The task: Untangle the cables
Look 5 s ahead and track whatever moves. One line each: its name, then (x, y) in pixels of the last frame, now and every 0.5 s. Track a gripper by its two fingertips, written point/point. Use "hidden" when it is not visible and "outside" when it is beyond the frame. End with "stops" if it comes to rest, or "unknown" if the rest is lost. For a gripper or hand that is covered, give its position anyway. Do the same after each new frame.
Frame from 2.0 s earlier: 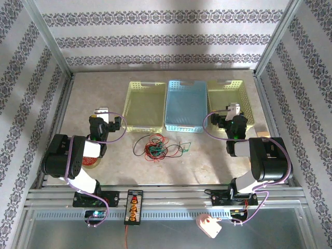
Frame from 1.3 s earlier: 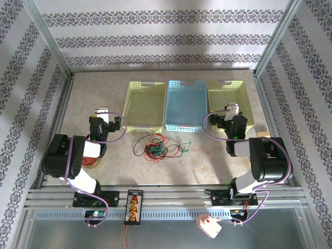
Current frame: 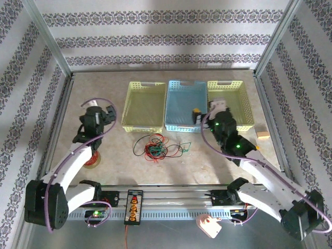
green cable: (182, 147) (188, 144) (194, 141) (200, 137) (192, 135) (180, 126) (172, 120) (171, 118) (175, 120) (181, 115) (188, 96)
black cable: (159, 151) (161, 152) (163, 153) (165, 154) stops
robot's left gripper: (90, 114)/(108, 108) (139, 139)/(157, 143) (148, 146)/(158, 151) (155, 146)/(156, 146) (151, 137)/(163, 143) (164, 132)/(174, 139) (168, 124)/(173, 128) (165, 119)/(166, 119) (163, 120)/(163, 120) (159, 129)/(163, 133) (137, 130)/(151, 133)
robot's right gripper: (197, 110)/(216, 107) (182, 145)/(193, 141) (192, 142)/(192, 142) (207, 134)/(207, 134) (201, 131)/(201, 131) (187, 118)/(187, 118) (180, 119)/(180, 119) (182, 119)/(182, 119) (189, 120)/(189, 120) (195, 114)/(195, 114) (199, 96)/(199, 96)

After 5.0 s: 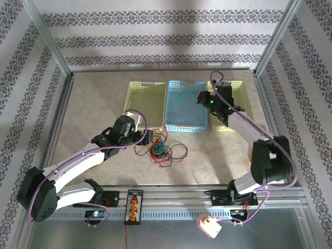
green cable: (188, 96) (184, 103) (181, 110) stops
green cable: (160, 150) (160, 150) (160, 150) (160, 150) (161, 150) (162, 150) (166, 141) (178, 126) (182, 128) (183, 136) (184, 138)
green cable: (158, 149) (158, 149) (158, 149) (159, 149) (160, 149) (161, 150) (164, 142) (175, 128) (179, 130) (180, 136) (180, 138)
black cable: (161, 147) (161, 147) (161, 147) (161, 147) (161, 146) (162, 145) (163, 144) (165, 141) stops
robot's left gripper: (137, 130)/(151, 133) (135, 140)/(149, 143) (140, 145)/(152, 148) (143, 146)/(153, 148) (143, 146)/(153, 148) (144, 146)/(152, 148) (148, 148)/(148, 148) (148, 148)/(148, 148) (147, 148)/(147, 148) (147, 136)/(159, 140) (164, 137)/(176, 145)
robot's right gripper: (199, 96)/(199, 96) (185, 100)/(192, 102) (167, 135)/(174, 133) (166, 145)/(173, 143) (166, 145)/(172, 144) (168, 149)/(168, 149) (171, 139)/(171, 139) (187, 127)/(187, 127) (187, 136)/(187, 136) (193, 148)/(193, 148) (194, 140)/(194, 140)

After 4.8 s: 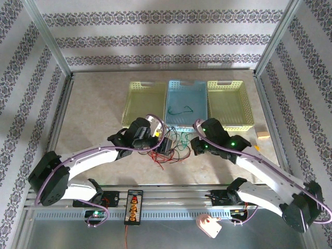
green cable: (184, 140) (184, 136) (184, 131) (206, 122) (207, 115) (198, 116) (195, 118) stops
green cable: (181, 140) (180, 136) (180, 132) (158, 124) (148, 121) (151, 119) (168, 106) (183, 107) (186, 113) stops
robot's left gripper: (159, 135)/(171, 142) (169, 139)/(179, 146) (177, 139)/(179, 140) (158, 133)/(158, 133) (145, 130)/(145, 130) (149, 129)/(149, 129) (164, 117)/(164, 117) (172, 108)/(185, 109) (148, 130)/(162, 132) (146, 140)/(158, 142) (149, 149)/(160, 152)
robot's right gripper: (192, 143)/(192, 143) (193, 140)/(193, 140) (191, 136)/(191, 136) (210, 127)/(210, 127) (210, 124)/(210, 124) (196, 114)/(202, 117) (200, 114)/(207, 117) (197, 122)/(204, 124) (177, 138)/(184, 139) (173, 136)/(173, 136) (185, 120)/(185, 120)

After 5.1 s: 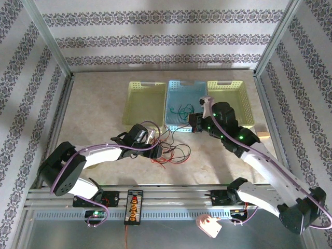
black cable: (174, 136) (228, 108) (228, 111) stops
black cable: (173, 152) (174, 152) (174, 152) (174, 152) (175, 152) (175, 151) (176, 151) (185, 137) (204, 117) (203, 114) (190, 110)
black cable: (177, 152) (178, 152) (178, 152) (178, 152) (179, 152) (179, 152) (179, 152) (179, 149) (189, 146) (197, 145) (191, 139)
robot's left gripper: (149, 149)/(161, 152) (152, 149)/(163, 152) (152, 145)/(163, 148) (149, 145)/(161, 148) (149, 144)/(161, 147) (144, 143)/(157, 146) (144, 143)/(155, 146) (144, 146)/(155, 149) (145, 146)/(156, 148) (151, 143)/(163, 147) (152, 140)/(164, 145)
robot's right gripper: (189, 116)/(189, 116) (236, 99)/(236, 99) (239, 99)/(239, 99) (225, 100)/(232, 103) (180, 130)/(187, 127) (167, 149)/(174, 145) (167, 149)/(167, 148) (182, 133)/(182, 133) (212, 109)/(212, 109) (203, 113)/(203, 113) (190, 105)/(190, 105)

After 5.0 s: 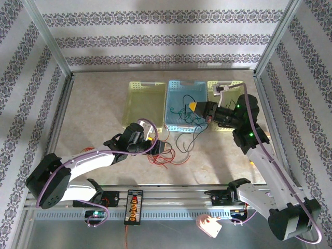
black cable: (190, 110) (189, 100) (203, 87) (217, 97) (217, 107) stops
black cable: (191, 139) (192, 141) (195, 144) (197, 145) (197, 145) (197, 145) (197, 145) (197, 146) (198, 146) (216, 119) (226, 107)
robot's right gripper: (190, 105)/(190, 105) (187, 102)/(187, 102) (211, 77)/(211, 77) (223, 80)/(223, 80) (218, 101)/(226, 104) (187, 143)/(195, 142) (188, 145)/(199, 145) (191, 148)/(200, 148) (198, 144)/(198, 144) (222, 108)/(222, 108) (234, 89)/(234, 89)

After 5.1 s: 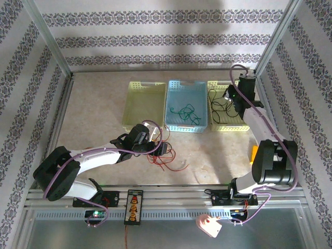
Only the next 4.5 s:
black cable: (156, 146) (156, 146) (156, 146) (156, 146) (156, 146) (162, 147) (170, 145) (182, 131) (209, 108) (228, 101)
red cable: (164, 153) (164, 153) (163, 153) (163, 153) (163, 153) (168, 155) (172, 156) stops
robot's left gripper: (154, 142)/(166, 147) (153, 141)/(165, 145) (140, 135)/(154, 136) (129, 141)/(143, 139) (131, 143)/(145, 142) (138, 143)/(152, 144) (150, 142)/(163, 146) stops
robot's right gripper: (230, 90)/(231, 90) (221, 100)/(231, 105) (169, 147)/(177, 143) (165, 148)/(173, 143) (170, 147)/(173, 146) (181, 148)/(181, 148) (188, 145)/(188, 145) (201, 126)/(201, 126) (231, 101)/(231, 101) (253, 87)/(253, 87)

